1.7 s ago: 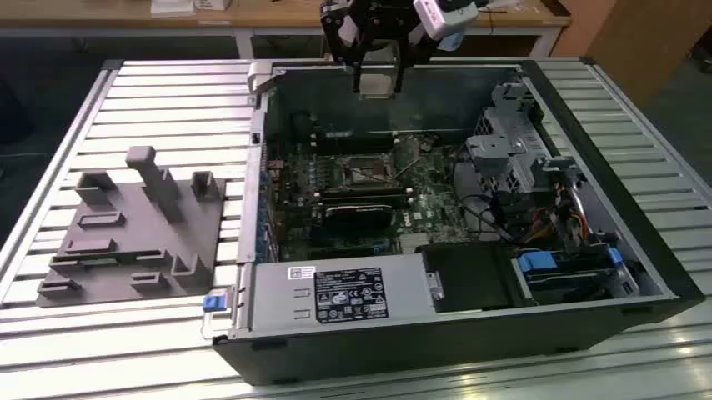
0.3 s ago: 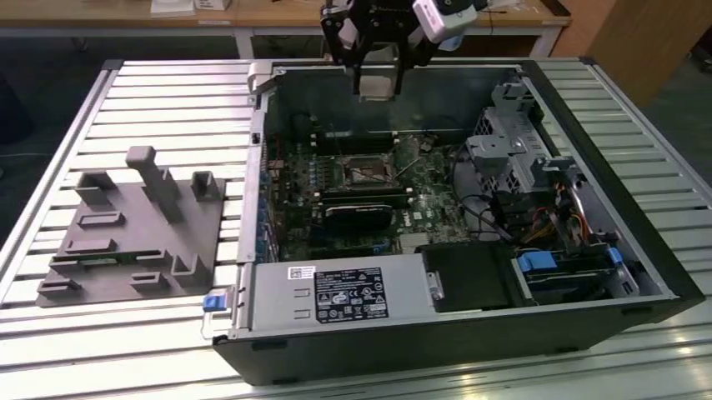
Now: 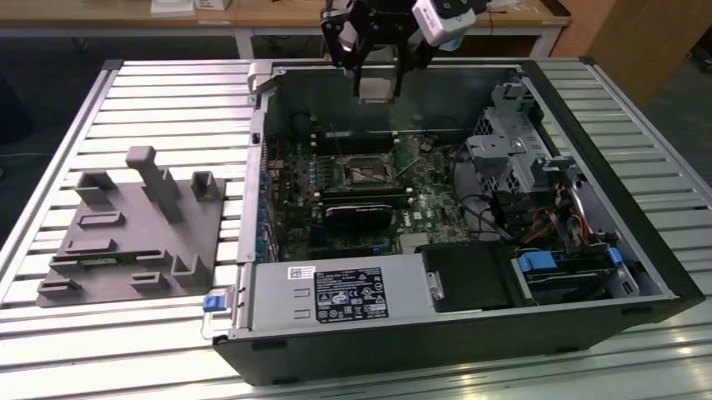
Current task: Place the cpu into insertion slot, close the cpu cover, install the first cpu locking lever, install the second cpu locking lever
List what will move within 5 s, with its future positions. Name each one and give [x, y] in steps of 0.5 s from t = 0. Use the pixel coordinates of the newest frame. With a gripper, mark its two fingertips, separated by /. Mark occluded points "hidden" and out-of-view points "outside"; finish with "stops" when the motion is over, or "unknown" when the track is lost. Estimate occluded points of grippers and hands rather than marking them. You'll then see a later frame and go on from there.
silver CPU chip: [376, 89] [375, 92] [375, 95] [375, 98] [375, 101] [375, 103] [374, 105] [374, 107] stops
gripper: [392, 105]/[360, 105] [392, 107]/[359, 108] [392, 110]/[359, 111] [391, 113]/[359, 114] [391, 116]/[359, 116] [391, 118]/[359, 118] [391, 120]/[359, 121] [390, 122]/[359, 122] stops

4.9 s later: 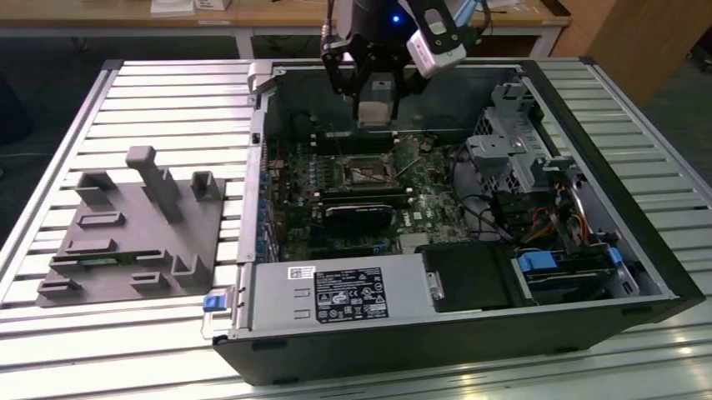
silver CPU chip: [374, 112] [374, 114] [374, 116] [374, 117] [374, 119] [374, 120] [374, 122] [374, 124] [374, 125] [373, 129] [373, 133]
gripper: [390, 126]/[359, 127] [390, 128]/[359, 129] [390, 130]/[358, 130] [389, 131]/[358, 132] [389, 133]/[358, 133] [389, 134]/[358, 135] [389, 135]/[358, 136] [389, 136]/[358, 137] [389, 137]/[358, 138] [389, 140]/[358, 140] [388, 144]/[358, 145]

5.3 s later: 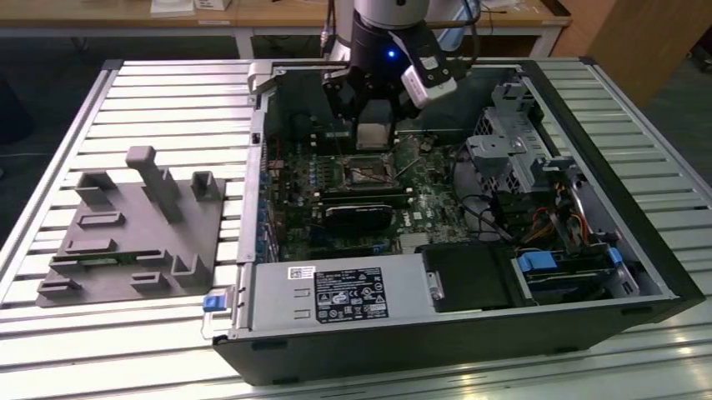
silver CPU chip: [373, 136] [372, 140] [372, 144] [372, 148] [371, 151] stops
gripper: [387, 147]/[358, 147] [387, 151]/[358, 152] [387, 155]/[358, 156] [386, 159]/[358, 160] stops

